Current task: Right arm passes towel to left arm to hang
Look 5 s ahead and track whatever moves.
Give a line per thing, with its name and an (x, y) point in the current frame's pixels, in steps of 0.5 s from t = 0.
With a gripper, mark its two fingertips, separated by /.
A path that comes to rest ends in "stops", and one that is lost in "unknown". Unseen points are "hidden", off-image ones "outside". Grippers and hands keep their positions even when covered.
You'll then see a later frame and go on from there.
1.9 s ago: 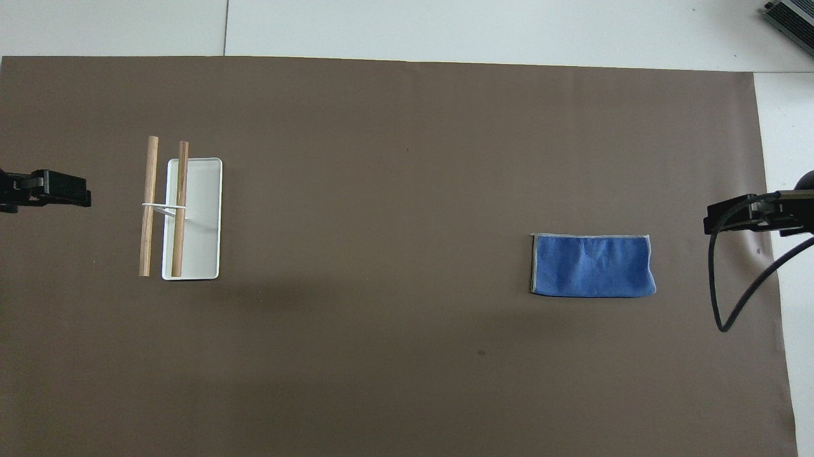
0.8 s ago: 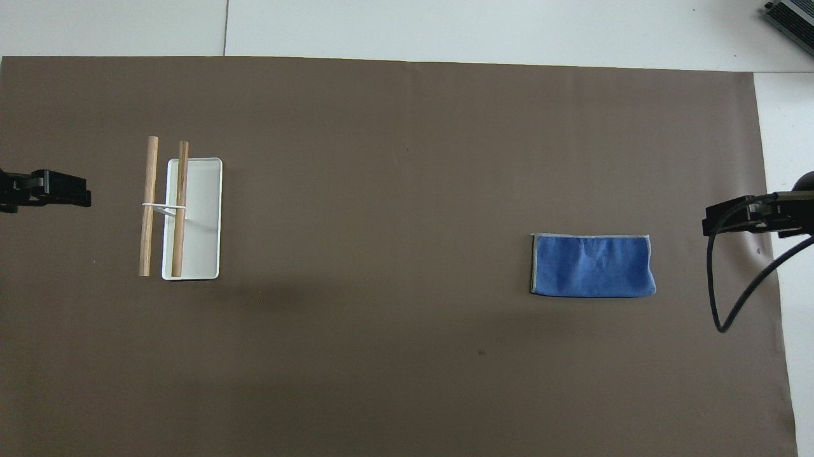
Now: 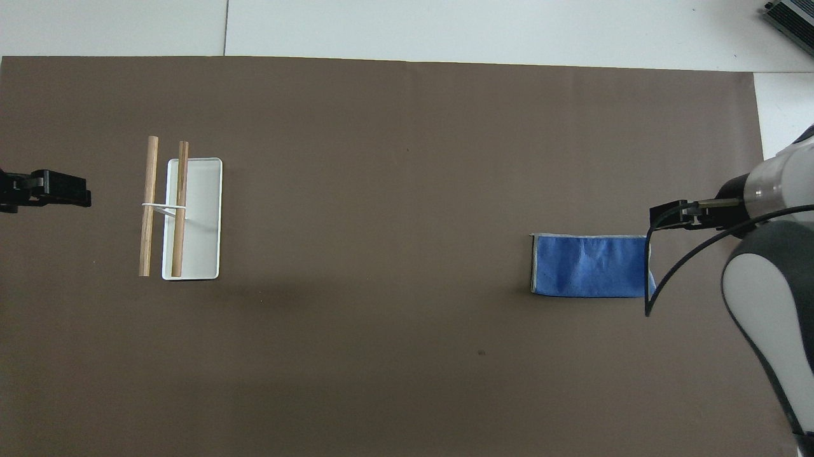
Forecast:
blue towel: (593, 265) (593, 265) (593, 265) (593, 265) (595, 265) (584, 257) (594, 215) (581, 187) (552, 163) (474, 147) (412, 147)
robot's left gripper: (82, 198)/(13, 205) (82, 198)/(13, 205) (82, 198)/(13, 205) (82, 198)/(13, 205) (82, 198)/(13, 205) (82, 198)/(13, 205) (82, 198)/(13, 205) (82, 198)/(13, 205) (99, 200)/(30, 204) (142, 199)/(77, 208) (218, 147)/(178, 195)
robot's right gripper: (716, 222)/(655, 222) (642, 239)/(595, 240) (635, 258)/(591, 258) (629, 265)/(588, 265) (613, 265)/(599, 265) (603, 255)/(601, 255) (608, 212)/(606, 212) (598, 180)/(596, 179) (581, 149)/(580, 147) (487, 129)/(486, 127) (434, 130)/(435, 128)

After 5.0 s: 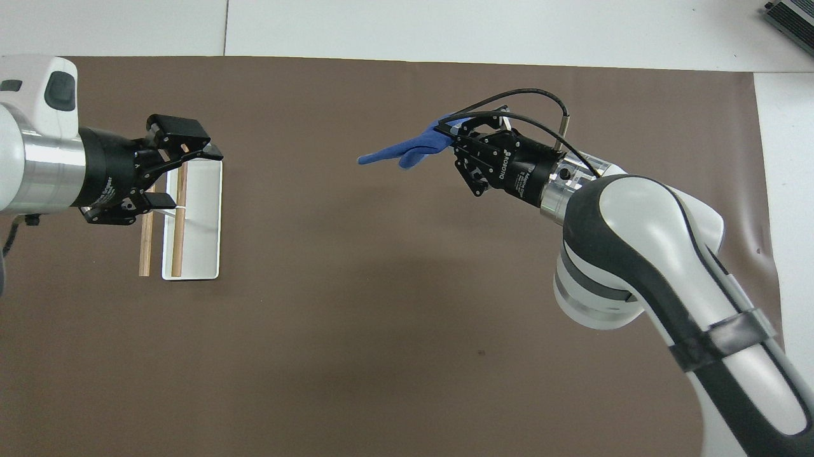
blue towel: (415, 147) (387, 146) (364, 148) (355, 155) (356, 157) (288, 168) (201, 171) (148, 172) (165, 184) (166, 184) (175, 183)
robot's left gripper: (213, 152)/(170, 198) (277, 114)/(263, 175) (298, 118)/(290, 176) (319, 124)/(314, 167) (317, 144)/(316, 145) (279, 131)/(278, 133) (164, 130)/(164, 131) (79, 137)/(78, 138) (108, 183)/(108, 184) (115, 184)/(111, 205) (85, 165)/(72, 210)
robot's right gripper: (435, 131)/(435, 129) (403, 136)/(403, 133) (388, 141)/(389, 139) (374, 147)/(375, 145) (376, 147)/(377, 145) (403, 165)/(412, 129) (473, 171)/(453, 136) (557, 172)/(516, 162) (647, 173)/(593, 177) (752, 185)/(686, 184) (768, 210)/(700, 204)

